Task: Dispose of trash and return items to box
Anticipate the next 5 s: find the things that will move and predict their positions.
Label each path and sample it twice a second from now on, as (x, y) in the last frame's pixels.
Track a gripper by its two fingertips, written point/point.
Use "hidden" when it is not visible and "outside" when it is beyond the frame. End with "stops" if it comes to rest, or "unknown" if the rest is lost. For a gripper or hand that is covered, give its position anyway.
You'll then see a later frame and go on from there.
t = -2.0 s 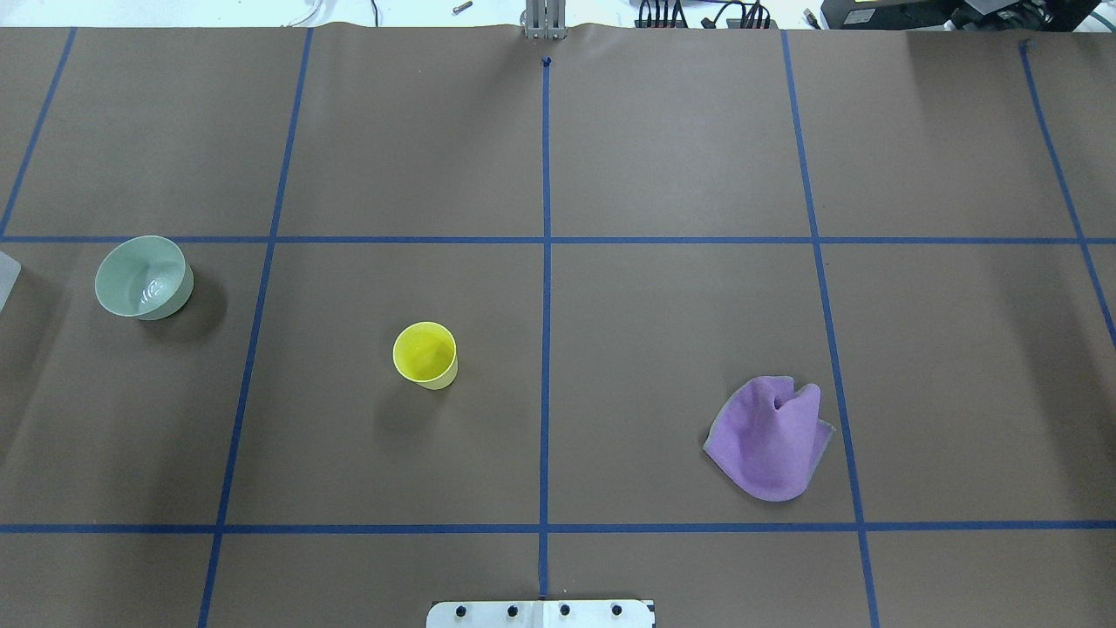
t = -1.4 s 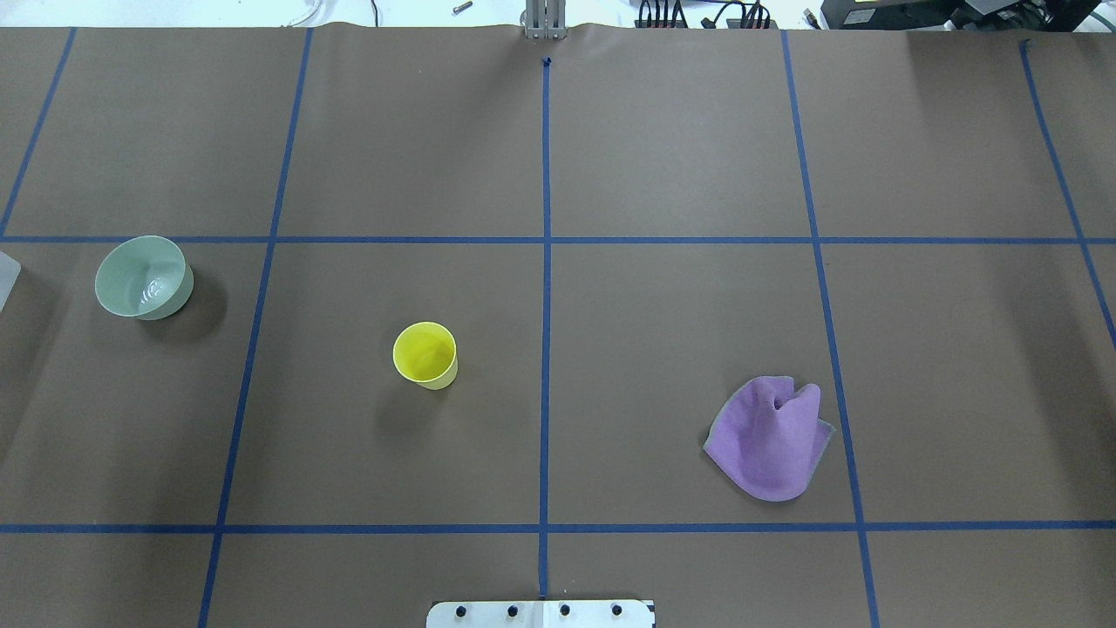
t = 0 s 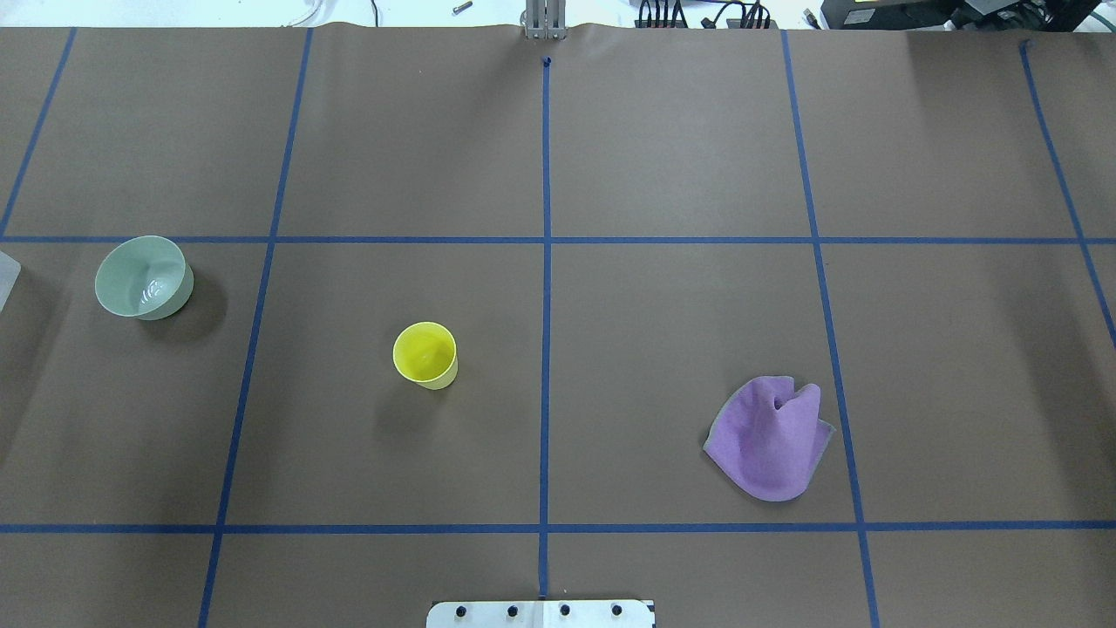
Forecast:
pale green bowl: (143, 277) (143, 277) (143, 277) (143, 277) (146, 277) (153, 275) (111, 240) (52, 204) hidden hidden hidden
robot's left gripper: outside outside outside/(54, 244) (73, 264)/(138, 253) (79, 280)/(140, 269) (111, 282)/(131, 278) (109, 265)/(111, 264) outside outside outside outside

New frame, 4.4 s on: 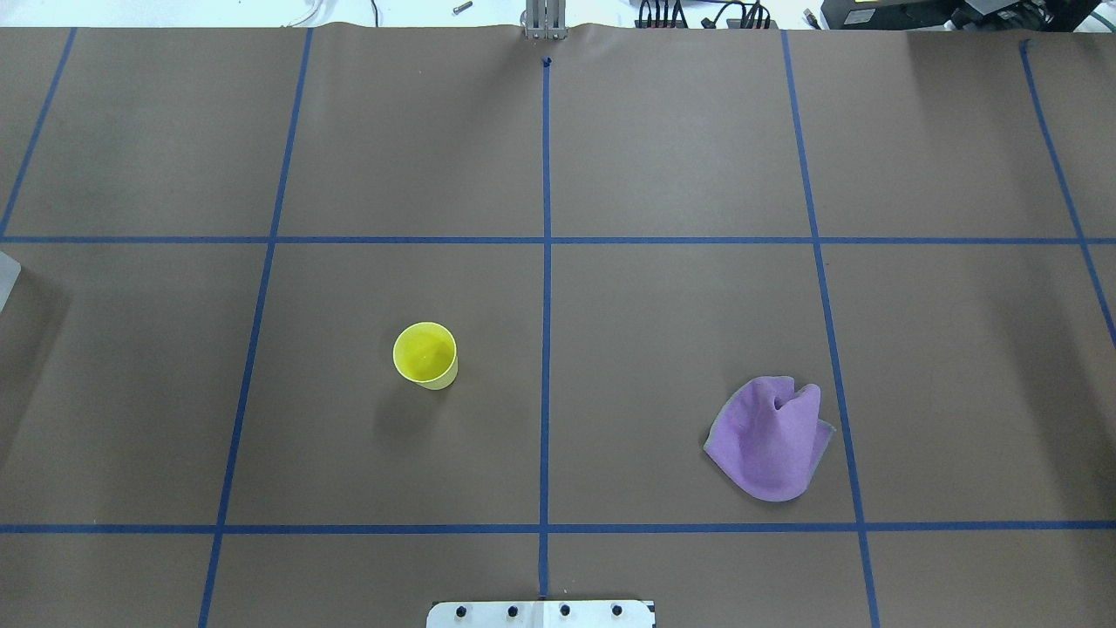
robot's left gripper: outside outside outside outside outside outside outside/(57, 205) (165, 268)/(238, 251) (304, 342)/(379, 331) (361, 367)/(429, 358) (363, 370)/(425, 362)
robot's right gripper: outside outside outside outside outside outside outside (1105, 291)/outside (974, 315)/(1051, 328) (923, 327)/(999, 339) (919, 331)/(995, 343)

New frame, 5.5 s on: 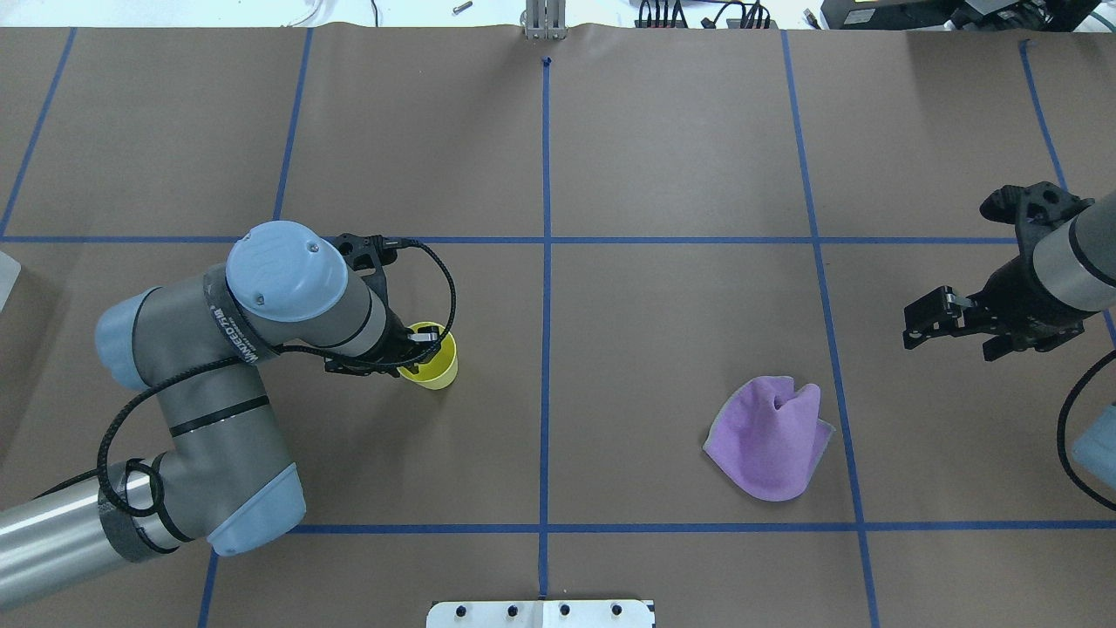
yellow cup: (425, 354) (396, 312) (297, 268) (237, 255) (177, 242) (111, 228) hidden hidden hidden hidden hidden
purple cloth: (769, 438) (769, 438) (769, 438) (768, 438) (768, 438) (780, 429) (930, 379) (1085, 338) hidden hidden hidden
robot's left gripper: (395, 371)/(418, 367) (377, 322)/(379, 322) (219, 269)/(221, 268) (145, 251)/(147, 251) (118, 245)/(120, 245) (91, 236)/(93, 236) outside outside outside outside outside
robot's right gripper: (909, 342)/(985, 352) (859, 366)/(933, 372) (780, 403)/(853, 412) (748, 412)/(818, 424) (740, 407)/(796, 419) (795, 401)/(798, 402) (979, 336)/(982, 337) outside outside outside outside

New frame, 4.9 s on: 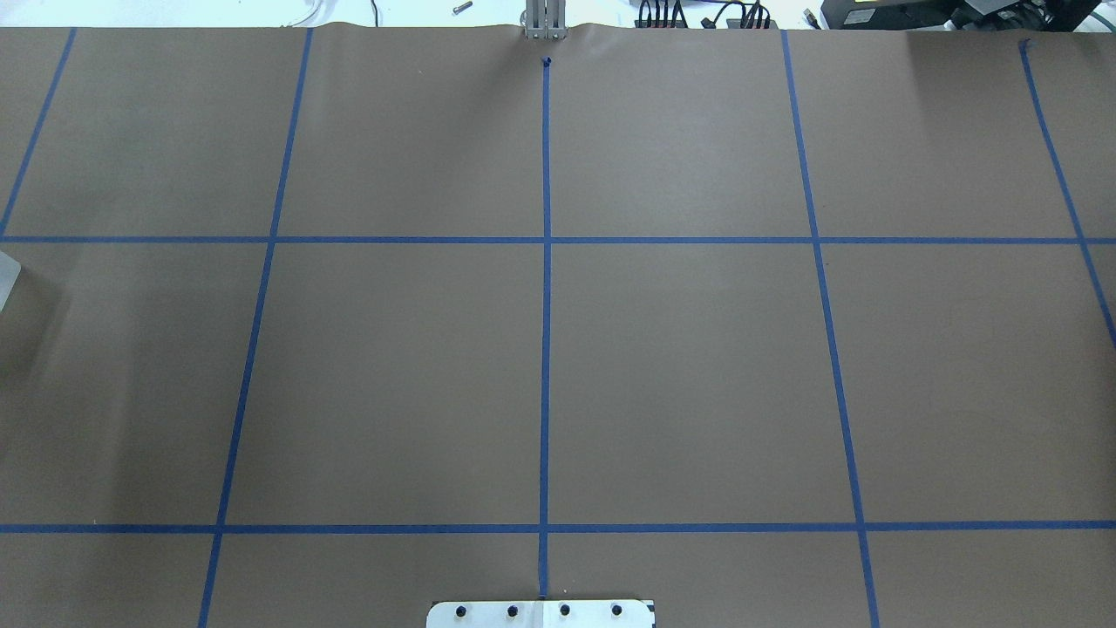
robot's right gripper: outside outside outside outside outside (1063, 224)/outside (1076, 244)/outside outside outside outside outside

